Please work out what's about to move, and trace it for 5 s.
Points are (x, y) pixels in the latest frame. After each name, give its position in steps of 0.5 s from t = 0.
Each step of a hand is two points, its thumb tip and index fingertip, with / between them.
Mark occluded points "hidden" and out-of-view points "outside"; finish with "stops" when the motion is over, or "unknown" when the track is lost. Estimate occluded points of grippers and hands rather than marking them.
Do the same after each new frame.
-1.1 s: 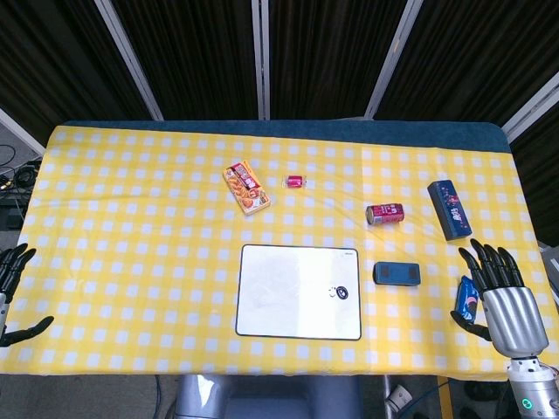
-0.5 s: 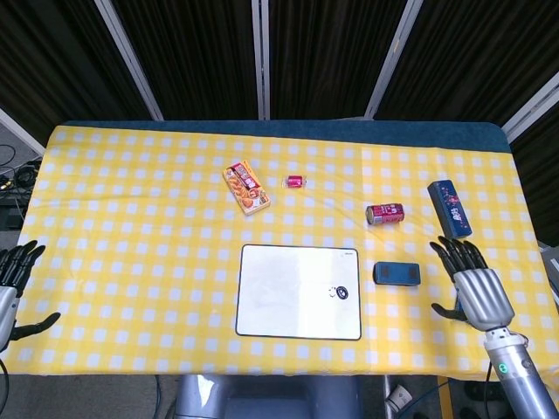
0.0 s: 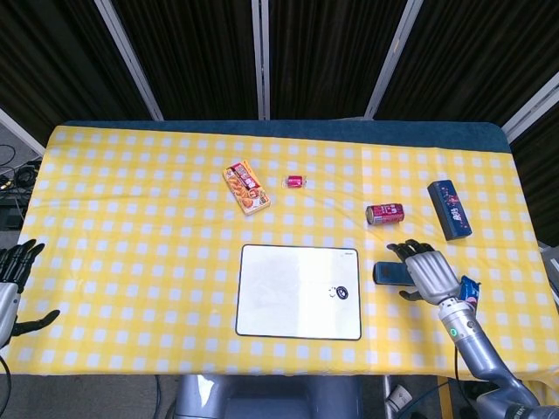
dark blue whiteboard eraser: (397, 273) (397, 273) (396, 272) (380, 271) (350, 274) (344, 286) (342, 309) (349, 288) (354, 290) (355, 303) (364, 281)
right robot hand: (400, 292)/(388, 246) (391, 288)/(381, 251) (390, 285)/(383, 255) (376, 285)/(367, 257) (347, 288)/(337, 260) (340, 301)/(329, 273) (342, 323)/(325, 297) (347, 301)/(333, 274) (352, 303)/(338, 277) (355, 316)/(338, 290) (362, 294)/(347, 267)

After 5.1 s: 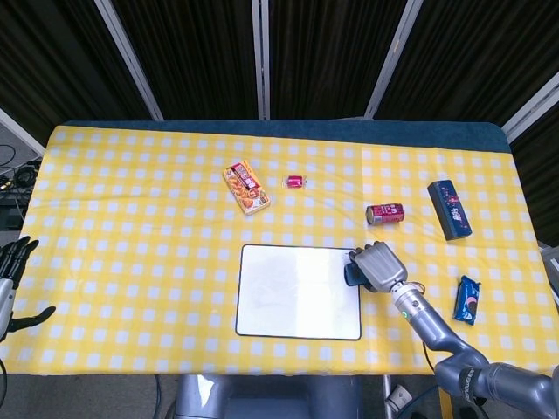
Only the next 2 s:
dark blue whiteboard eraser: (367, 272) (364, 297) (377, 288) (394, 260) (395, 259)
right robot hand: (364, 285)/(350, 258) (363, 309)/(347, 284) (376, 301)/(361, 274) (391, 276)/(378, 238) (393, 280)/(375, 230)

